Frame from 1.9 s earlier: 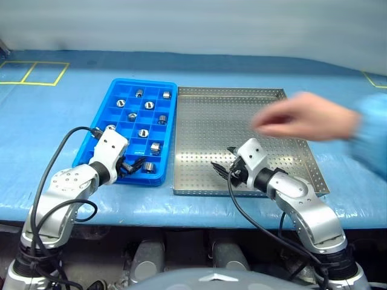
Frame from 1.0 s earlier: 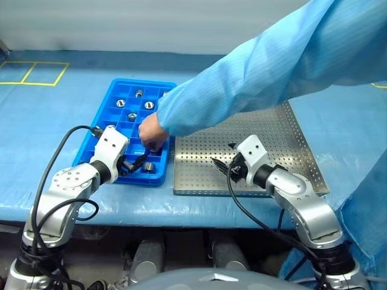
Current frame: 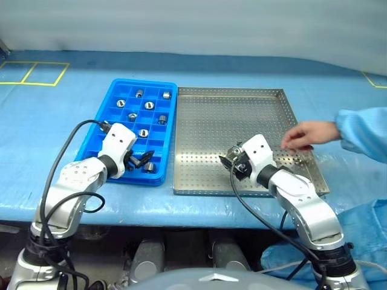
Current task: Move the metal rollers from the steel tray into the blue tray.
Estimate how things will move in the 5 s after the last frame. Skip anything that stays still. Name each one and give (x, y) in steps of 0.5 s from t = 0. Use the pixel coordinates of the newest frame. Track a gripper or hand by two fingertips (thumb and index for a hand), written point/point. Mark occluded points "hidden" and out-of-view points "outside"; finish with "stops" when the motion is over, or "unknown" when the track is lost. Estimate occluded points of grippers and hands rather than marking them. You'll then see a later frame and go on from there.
metal roller: (234, 153) (232, 150) (221, 149) (210, 148) (170, 145) (145, 147) (141, 149) (141, 149) (141, 148) (141, 148) hidden
left gripper: (154, 151)/(137, 138) (187, 160)/(173, 144) (177, 158)/(162, 144) (167, 156)/(151, 143) (143, 153)/(124, 142) (118, 157)/(98, 146) (113, 160)/(93, 149) (113, 162)/(93, 150) (116, 161)/(95, 150) (122, 159)/(101, 148) (126, 158)/(107, 147)
right gripper: (219, 156)/(236, 144) (226, 152)/(233, 145) (213, 151)/(222, 144) (200, 151)/(211, 143) (161, 151)/(172, 139) (137, 154)/(149, 142) (134, 156)/(145, 143) (133, 156)/(145, 143) (133, 155)/(145, 143) (138, 154)/(150, 141) (147, 151)/(160, 139)
human hand: (287, 147)/(281, 146) (292, 129)/(288, 134) (223, 121)/(219, 124) (154, 113)/(150, 115) (150, 118)/(146, 119) (146, 126)/(143, 126) (155, 123)/(152, 124) (240, 132)/(236, 133) (324, 178)/(318, 175) (313, 199)/(306, 192) (232, 183)/(225, 177)

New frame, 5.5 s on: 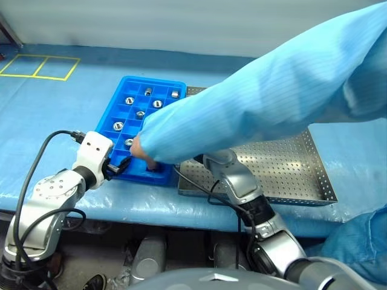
metal roller: hidden hidden hidden (150, 148) hidden (149, 148) hidden hidden (161, 147) hidden hidden
metal roller: (152, 166) (156, 152) (189, 145) (221, 146) (220, 146) (204, 137) (163, 142) (137, 152) (137, 160) hidden hidden
left gripper: (131, 156)/(112, 145) (140, 152)/(122, 141) (150, 151)/(133, 138) (169, 153)/(153, 140) (191, 159)/(177, 144) (168, 155)/(152, 142) (131, 154)/(113, 142) (121, 156)/(102, 144) (140, 149)/(122, 136) (171, 141)/(152, 127) (184, 138)/(164, 125)
right gripper: (156, 149)/(171, 136) (196, 142)/(211, 132) (220, 147)/(233, 138) (221, 149)/(234, 141) (210, 144)/(223, 136) (194, 138)/(206, 130) (154, 146)/(167, 135) (126, 157)/(141, 144) (152, 136)/(171, 121) (207, 133)/(230, 121) (230, 140)/(254, 130)
human hand: (152, 167)/(145, 162) (158, 150)/(152, 146) (207, 132)/(202, 130) (252, 123)/(248, 122) outside outside outside outside outside outside outside

